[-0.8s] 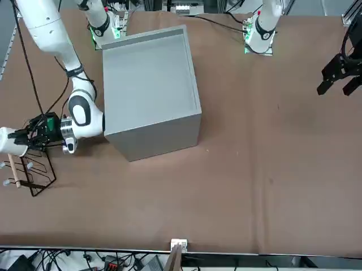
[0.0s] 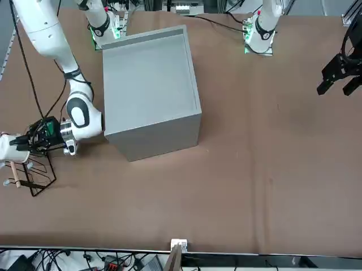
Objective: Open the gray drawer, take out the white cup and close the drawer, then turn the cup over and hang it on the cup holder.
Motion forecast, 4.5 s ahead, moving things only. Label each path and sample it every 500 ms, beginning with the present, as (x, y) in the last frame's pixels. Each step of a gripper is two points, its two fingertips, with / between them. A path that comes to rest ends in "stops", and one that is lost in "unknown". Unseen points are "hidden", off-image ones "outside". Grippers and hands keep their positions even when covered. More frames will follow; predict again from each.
white cup: (12, 148) (20, 150) (28, 152) stops
left gripper: (15, 137)/(11, 143) (16, 136)/(14, 148) (18, 135)/(18, 152) (15, 128)/(12, 151) (30, 112)/(15, 137) (38, 86)/(15, 106) (33, 71)/(10, 82) (39, 74)/(15, 80) (42, 76)/(19, 81) (45, 78)/(23, 81)

